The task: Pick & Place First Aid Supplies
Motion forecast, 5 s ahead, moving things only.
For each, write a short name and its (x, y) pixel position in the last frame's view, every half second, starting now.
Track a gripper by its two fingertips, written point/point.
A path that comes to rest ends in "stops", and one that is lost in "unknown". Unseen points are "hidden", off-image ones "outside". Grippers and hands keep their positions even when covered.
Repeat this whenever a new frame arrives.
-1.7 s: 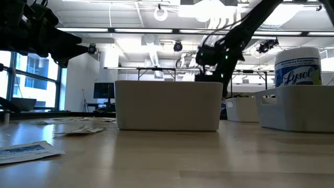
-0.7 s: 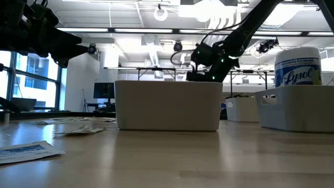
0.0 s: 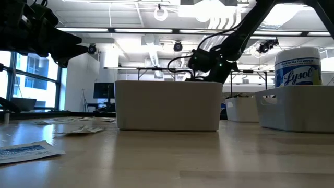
blue and white packet: (24, 152) (24, 152) (24, 152) (24, 152) (24, 152) (24, 152) (24, 152) (24, 152) (24, 152) (31, 150) (52, 148)
robot's right gripper: (198, 128)/(199, 127) (199, 126)/(199, 126) (199, 102)/(199, 102) (174, 73)/(174, 73) (153, 91)/(153, 91) (156, 100)/(156, 99) (125, 41)/(126, 44) outside outside/(15, 45) (6, 155)/(19, 144) (73, 165)/(75, 157)

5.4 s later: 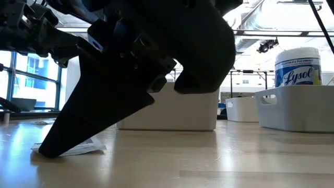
blue and white packet: (69, 146) (93, 119) (145, 54) (177, 52) (209, 50) (234, 51) (239, 74) (249, 95) hidden hidden hidden
robot's left gripper: (87, 50)/(81, 43) (87, 50)/(81, 43) (87, 50)/(81, 43) (87, 50)/(81, 43) (87, 50)/(81, 43) (87, 50)/(81, 43) (87, 50)/(81, 43) (87, 50)/(81, 43) (86, 50)/(80, 42) (88, 44)/(82, 36) (97, 56)/(97, 50)
robot's right gripper: (72, 160)/(72, 158) (83, 104)/(84, 104) (147, 38)/(147, 38) (258, 80)/(258, 80) (246, 44)/(246, 44) (231, 46)/(231, 46) (241, 70)/(241, 70) (248, 98)/(248, 98) (249, 91)/(251, 89) (216, 72)/(218, 72) (174, 71)/(175, 71)

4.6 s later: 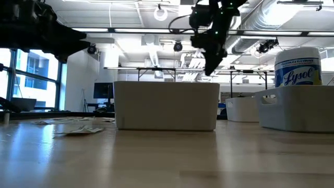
robot's left gripper: (90, 45)/(86, 38) (100, 61)/(101, 56) (120, 79)/(121, 76) (130, 105)/(127, 106) (137, 112)/(133, 115) (135, 118)/(131, 120) (132, 119)/(132, 120) (132, 101)/(132, 101) (145, 82)/(145, 82) (149, 80)/(149, 80) (151, 79)/(151, 79)
robot's right gripper: (208, 75)/(209, 75) (171, 70)/(173, 71) (169, 71)/(171, 73) (166, 69)/(168, 70) (166, 69)/(168, 70) (166, 69)/(168, 70) (166, 69)/(168, 71) (166, 69)/(168, 70) (156, 82)/(156, 79) (157, 85)/(157, 82) (161, 85)/(161, 85)

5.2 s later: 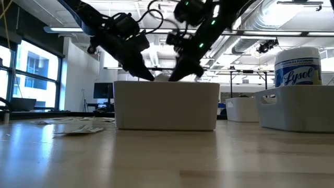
long wrapped bandage: (167, 82) (249, 61) hidden hidden hidden hidden hidden hidden hidden hidden hidden
robot's left gripper: (152, 79)/(152, 78) (147, 82)/(146, 80) (148, 82)/(148, 81) (138, 87)/(140, 87) (140, 104)/(145, 103) (138, 116)/(143, 115) (128, 118)/(132, 117) (125, 110)/(130, 110) (125, 111)/(131, 113) (126, 117)/(132, 119) (129, 117)/(130, 117)
robot's right gripper: (169, 82)/(169, 82) (250, 61)/(250, 61) (313, 95)/(313, 95) (286, 83)/(286, 83) (233, 59)/(233, 61) (230, 58)/(230, 61) (227, 57)/(228, 59) (224, 56)/(224, 57) stops

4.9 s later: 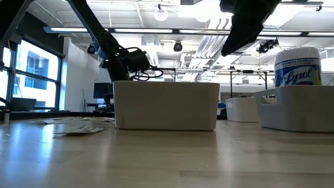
small white packet: hidden hidden (166, 74) (170, 68) (178, 53) (185, 49) (205, 60) (233, 74) hidden hidden hidden
robot's left gripper: (129, 119)/(129, 119) (147, 96)/(147, 96) (170, 68)/(170, 68) (173, 60)/(173, 60) (182, 43)/(182, 43) (186, 37)/(186, 37) (167, 46)/(168, 42) (142, 62)/(145, 62) (135, 71)/(137, 69) (117, 97)/(118, 97) (111, 113)/(107, 114)
robot's right gripper: (222, 54)/(223, 56) (222, 55)/(222, 56) (214, 58)/(214, 58) (192, 50)/(191, 50) (185, 49)/(182, 48) (185, 49)/(185, 49) (205, 62)/(205, 62) (238, 83)/(238, 83) (240, 105)/(240, 105) (248, 99)/(250, 97) (235, 75)/(237, 74)

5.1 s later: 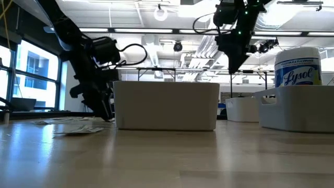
small white packet: (109, 120) (109, 120) (108, 120) (127, 100) (146, 81) (164, 61) (189, 67) (214, 74) (240, 80) hidden hidden
robot's left gripper: (111, 116)/(107, 116) (106, 125)/(104, 126) (110, 117)/(110, 117) (135, 85)/(135, 85) (161, 63)/(161, 63) (160, 58)/(160, 58) (161, 60)/(160, 60) (150, 60)/(148, 53) (141, 72)/(143, 69) (135, 80)/(137, 77) (126, 87)/(129, 86)
robot's right gripper: (231, 74)/(234, 73) (227, 73)/(229, 73) (223, 71)/(224, 70) (194, 67)/(194, 67) (168, 59)/(167, 58) (166, 68)/(164, 66) (163, 63)/(163, 63) (190, 71)/(190, 71) (239, 81)/(239, 81) (249, 104)/(249, 104) (239, 101)/(242, 100)

